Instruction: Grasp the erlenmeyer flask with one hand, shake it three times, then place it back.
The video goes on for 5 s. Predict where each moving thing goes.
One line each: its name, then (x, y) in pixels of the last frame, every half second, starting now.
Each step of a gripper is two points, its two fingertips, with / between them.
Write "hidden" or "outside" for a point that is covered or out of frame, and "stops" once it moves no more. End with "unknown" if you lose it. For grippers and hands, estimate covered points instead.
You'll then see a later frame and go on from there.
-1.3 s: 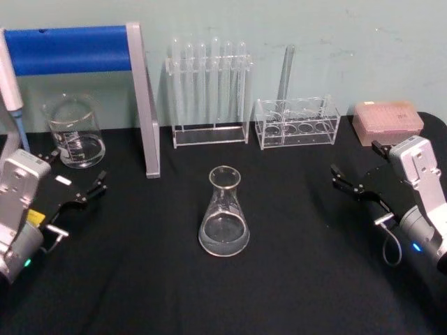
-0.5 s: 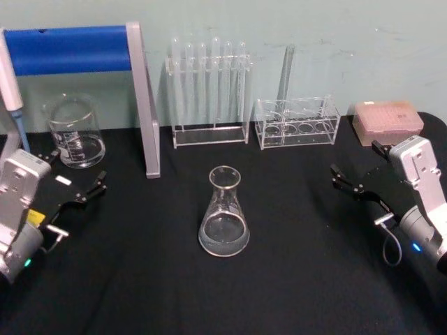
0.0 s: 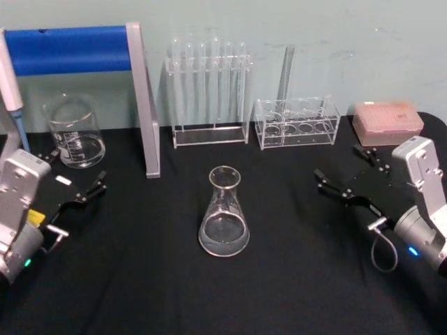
glass erlenmeyer flask: (224, 214) (224, 214) (224, 214) (224, 214) (224, 214) (224, 214) (224, 214) (224, 213) (225, 212) (229, 203) (234, 185)
robot's right gripper: (319, 172)/(356, 147) (281, 192)/(313, 165) (250, 215)/(278, 182) (233, 215)/(259, 181) (216, 211)/(241, 177) (209, 202)/(234, 169) (205, 197)/(231, 165) (206, 195)/(229, 166) (212, 188)/(224, 173) (213, 182)/(225, 168) (221, 157)/(234, 143)

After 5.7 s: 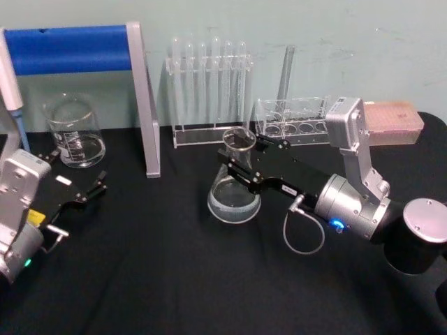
glass erlenmeyer flask: (236, 178) (233, 181) (215, 198) (197, 216) (192, 220) (236, 171) (264, 151) (246, 164) (228, 178) (192, 218) (186, 224)
robot's right gripper: (223, 151)/(236, 136) (219, 153)/(233, 139) (181, 184)/(193, 167) (161, 211)/(172, 192) (172, 195)/(184, 177) (227, 138)/(242, 126) (263, 115)/(280, 106) (259, 118)/(276, 110) (214, 150)/(229, 137) (171, 194)/(184, 176) (161, 207)/(173, 188)

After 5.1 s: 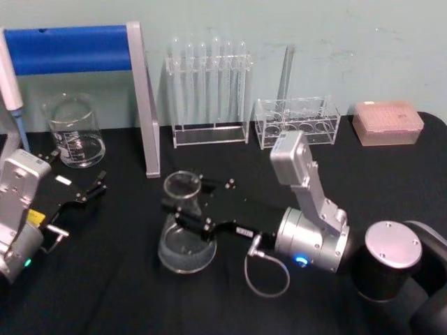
glass erlenmeyer flask: (186, 224) (235, 178) (256, 158) (258, 157) (242, 170) (206, 202) (201, 210) (224, 189) (248, 169) (270, 153) (291, 144)
robot's right gripper: (167, 199)/(179, 181) (220, 145)/(234, 133) (266, 118)/(282, 108) (271, 114)/(287, 105) (230, 138)/(245, 126) (187, 176)/(201, 160) (170, 197)/(182, 179) (185, 178)/(198, 162) (224, 146)/(238, 132) (263, 122)/(279, 111) (281, 115)/(297, 105)

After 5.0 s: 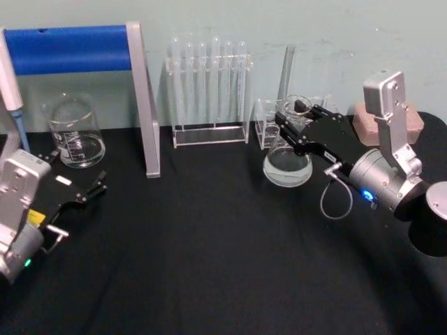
glass erlenmeyer flask: (291, 144) (271, 156) (252, 168) (237, 179) (237, 186) (235, 197) (233, 203) (233, 205) stops
robot's right gripper: (281, 115)/(297, 105) (251, 129)/(267, 118) (225, 147)/(239, 134) (222, 149)/(236, 136) (222, 158)/(236, 144) (220, 172)/(233, 158) (218, 177)/(231, 164) (219, 179)/(232, 166) (219, 181)/(233, 169) (220, 182)/(233, 170) (216, 186)/(235, 168)

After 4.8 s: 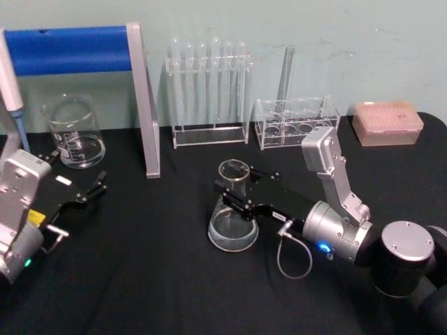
robot's right gripper: (219, 182)/(233, 170) (213, 190)/(239, 165) (213, 193)/(242, 165) (233, 208)/(259, 177) (265, 206)/(291, 175) (298, 149)/(334, 128) (303, 150)/(342, 129) stops

